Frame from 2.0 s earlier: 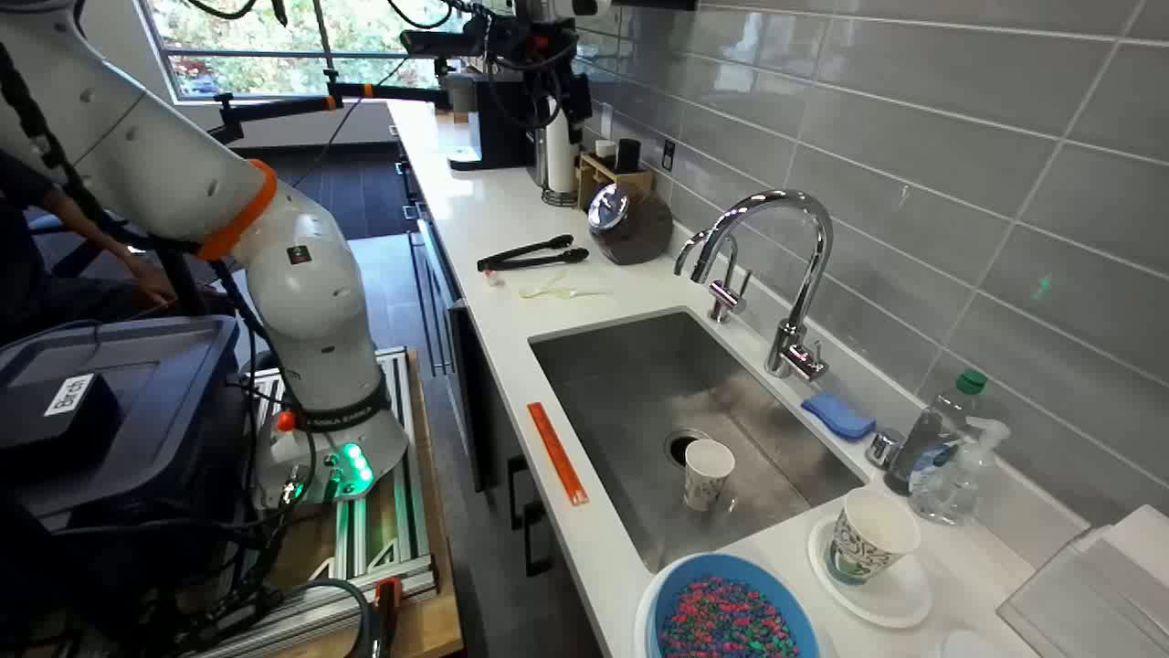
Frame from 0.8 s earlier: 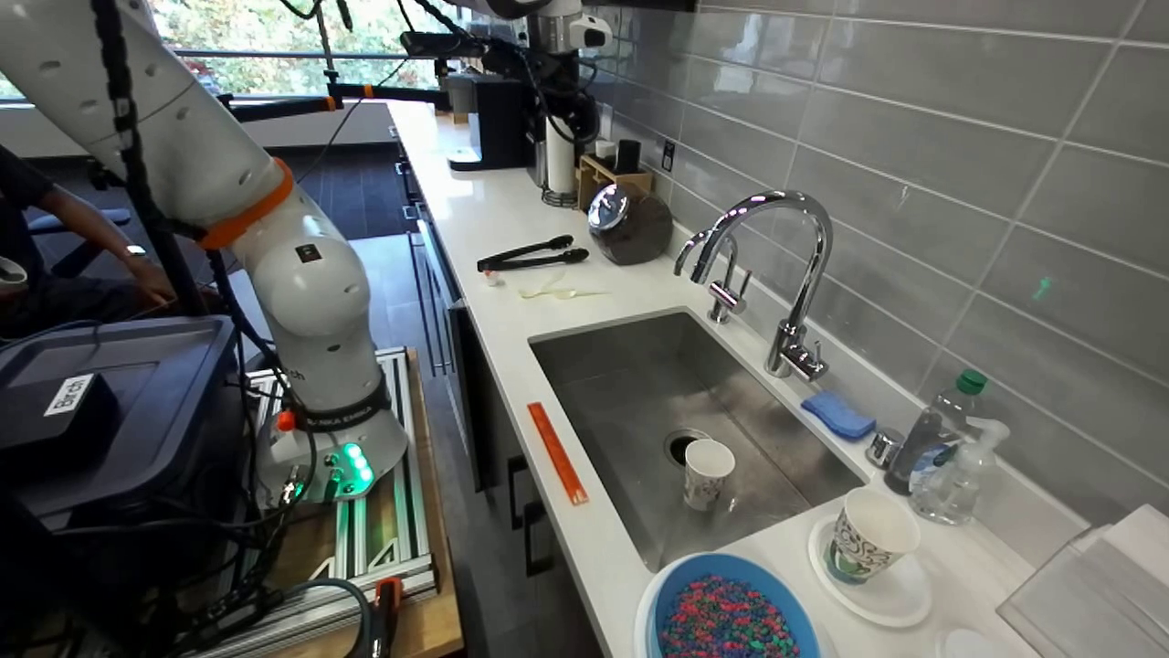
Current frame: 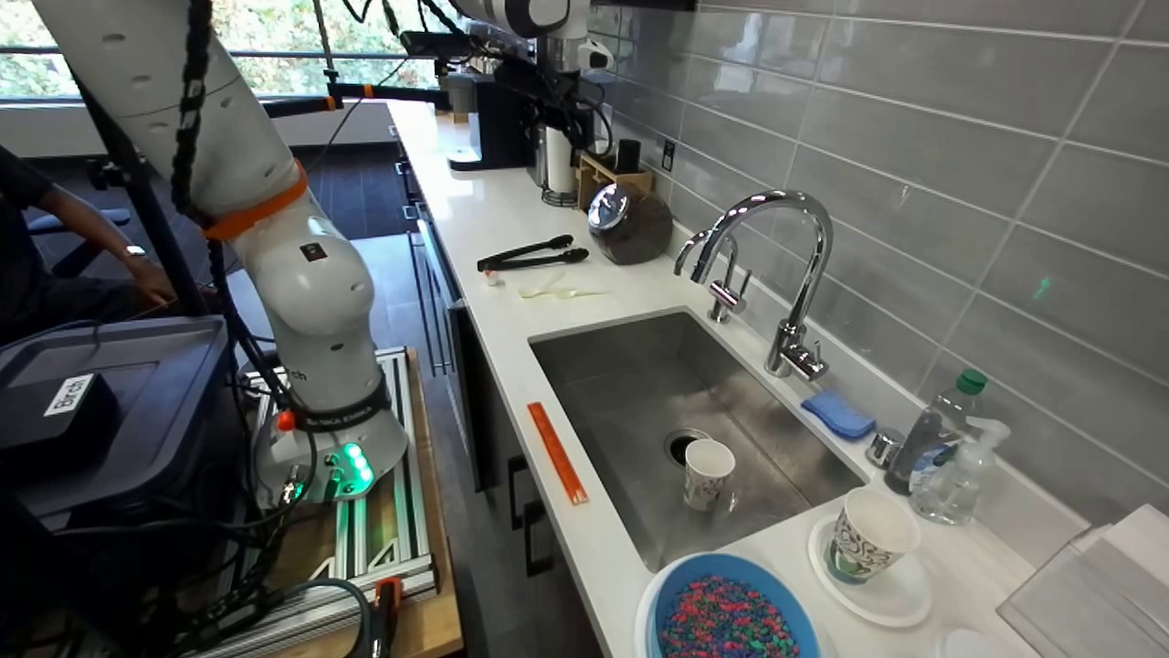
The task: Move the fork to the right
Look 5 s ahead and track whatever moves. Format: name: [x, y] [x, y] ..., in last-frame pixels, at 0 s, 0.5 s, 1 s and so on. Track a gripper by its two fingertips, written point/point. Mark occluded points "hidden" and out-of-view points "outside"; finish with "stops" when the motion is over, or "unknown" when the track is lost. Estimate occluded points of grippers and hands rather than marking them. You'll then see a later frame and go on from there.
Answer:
gripper: [574, 166]/[536, 152] [571, 187]/[535, 173] [592, 194]/[555, 186] [595, 195]/[559, 187] [600, 193]/[564, 185] [627, 177]/[592, 177] [655, 114]/[619, 121] [655, 119]/[619, 124] [642, 139]/[607, 141] [636, 147]/[602, 147] [633, 188]/[602, 181]

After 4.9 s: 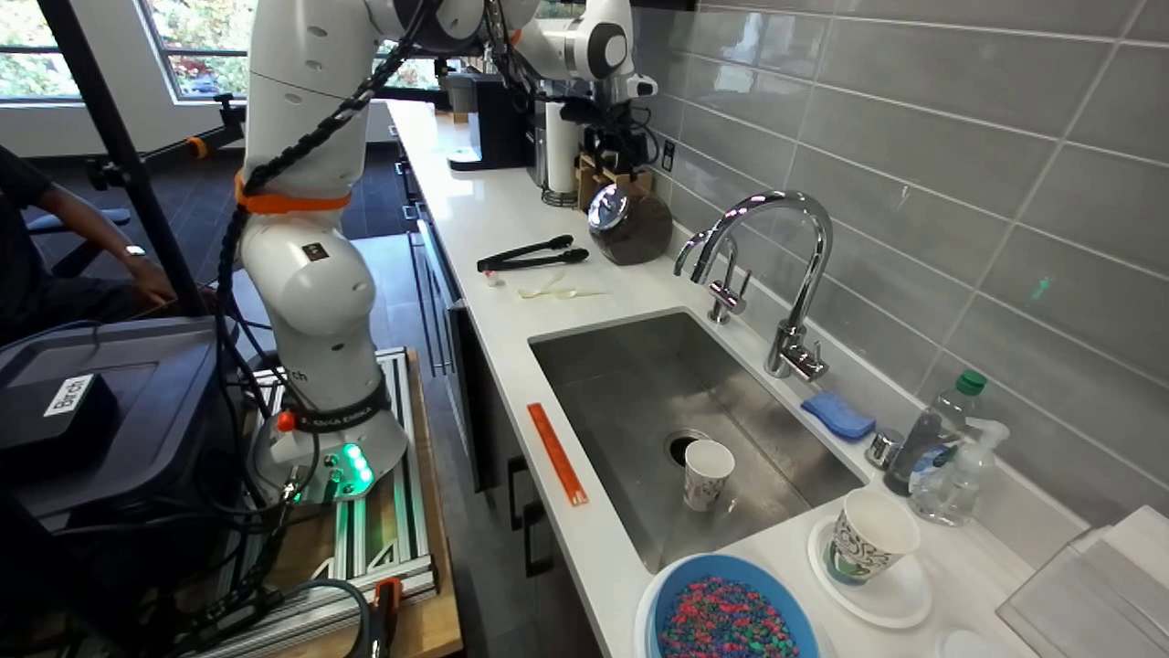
gripper: [634, 181]/[602, 175] [623, 215]/[595, 203] [614, 227]/[588, 213] [611, 248]/[587, 233] [607, 270]/[586, 252] [608, 274]/[588, 256] [608, 274]/[588, 256] [599, 276]/[574, 261] [603, 278]/[577, 264] [605, 284]/[581, 271] [603, 289]/[583, 277]

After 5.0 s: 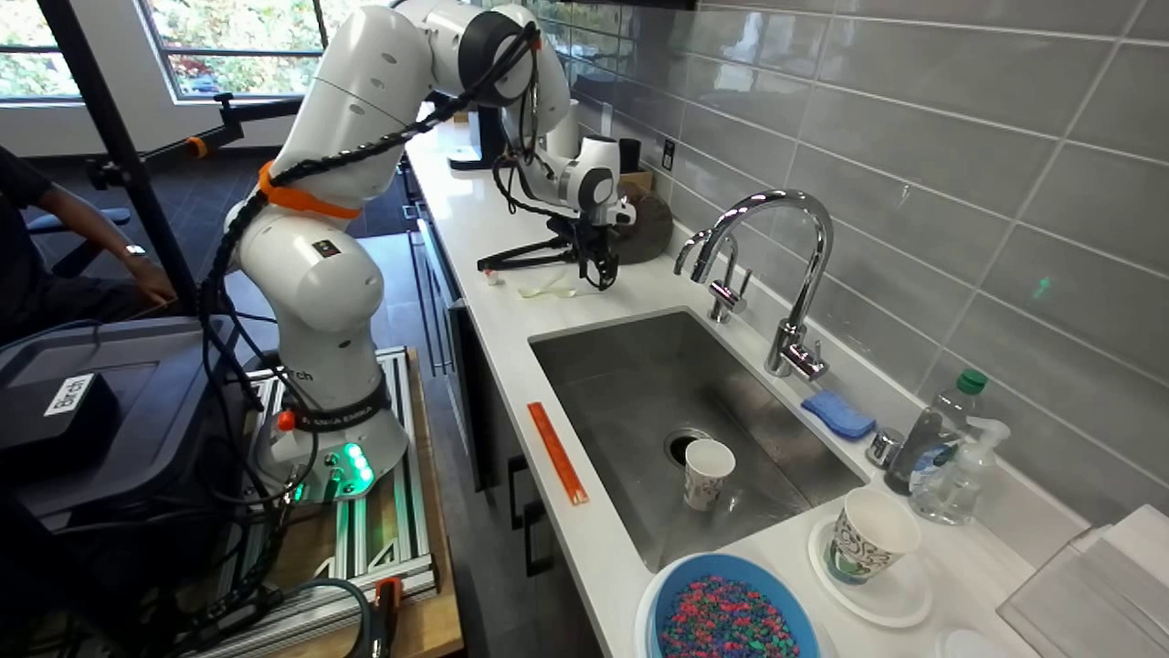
white plastic fork: [577, 292] [577, 292] [577, 292] [577, 292] [582, 292] [596, 284] [607, 281] [614, 283] [617, 288] [618, 313] [619, 338]
gripper: [603, 289]/[583, 277] [599, 290]/[587, 282] [604, 292]/[582, 277] [599, 296]/[583, 284] [593, 294]/[589, 291] [607, 283]/[604, 281] [625, 279]/[623, 277] [623, 280]/[621, 279] [633, 287]/[631, 285] [643, 311]/[641, 309] [632, 334]/[630, 332]

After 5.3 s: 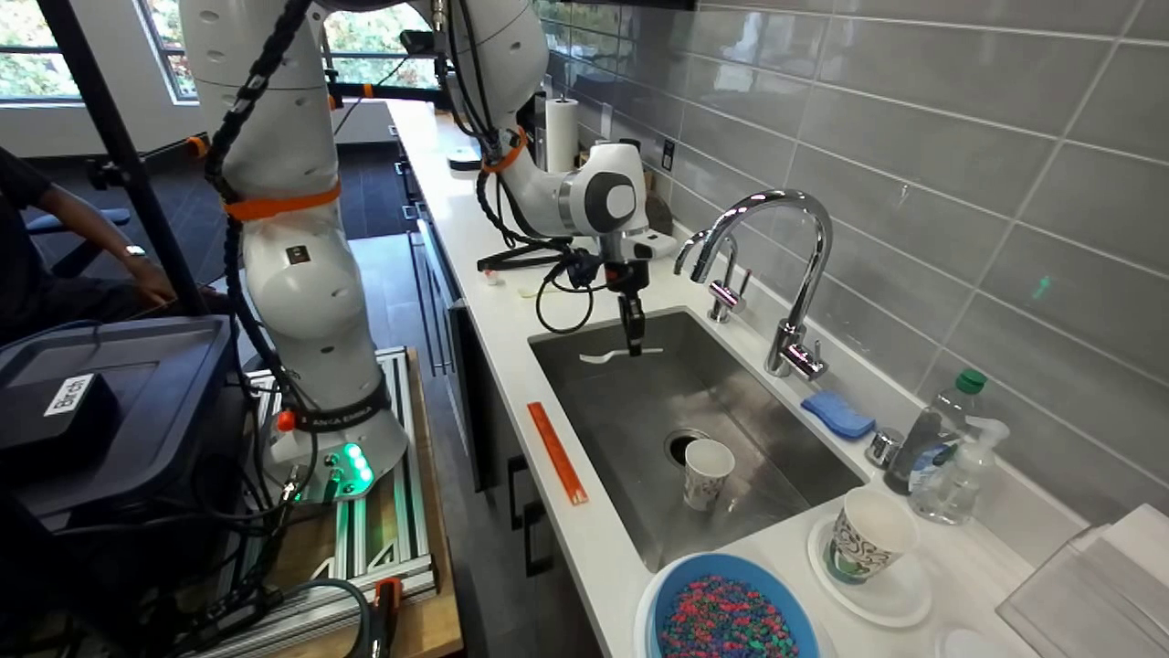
white plastic fork: [619, 355] [636, 362] [654, 373] [682, 399] [693, 407] [704, 414] [729, 436] [752, 455] [770, 466] [788, 477] [806, 488]
gripper: [636, 354]/[635, 352] [637, 354]/[635, 351] [672, 375]/[670, 372] [702, 401]/[700, 398] [719, 413]/[716, 410] [722, 414]/[719, 411] [749, 437]/[746, 433] [773, 457]/[768, 454] [783, 466]/[778, 462] [797, 474]/[792, 470] [820, 492]/[815, 487]

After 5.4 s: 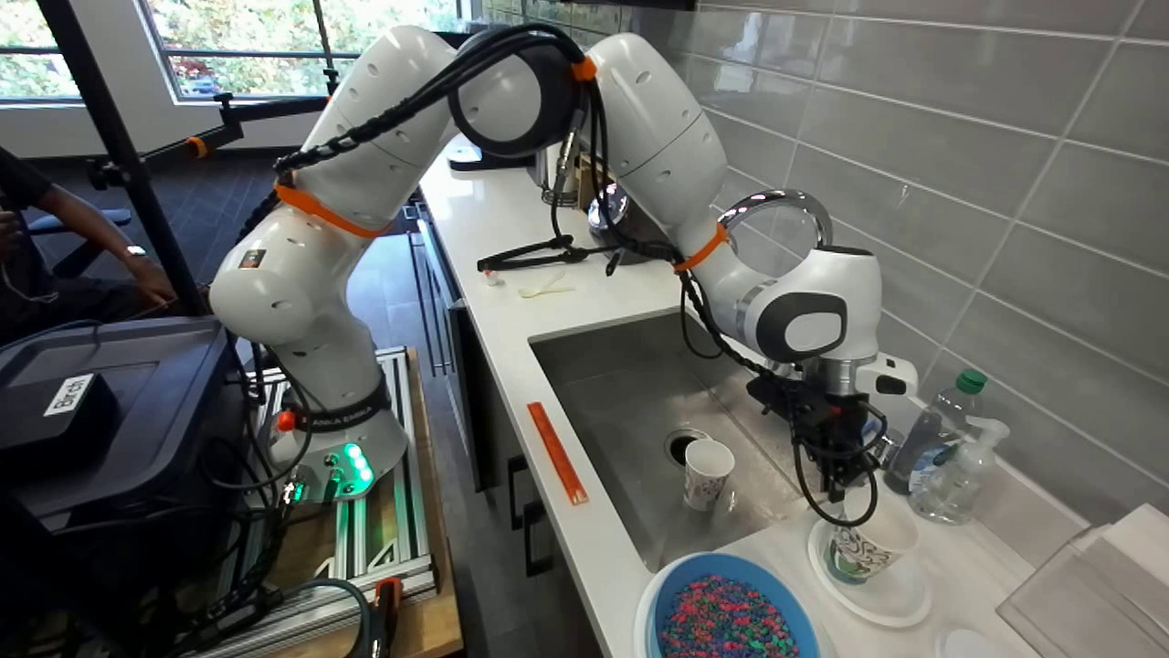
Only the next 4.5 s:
white plastic fork: [820, 497] [834, 499] [847, 501] [853, 504] stops
gripper: [835, 499]/[829, 495] [850, 510]/[844, 506] [859, 517]/[853, 513] [864, 521]/[857, 516] [882, 531]/[849, 506] [883, 529]/[838, 493] [878, 514]/[835, 477] [877, 496]/[837, 457] [850, 473]/[816, 429] [810, 458]/[782, 412]

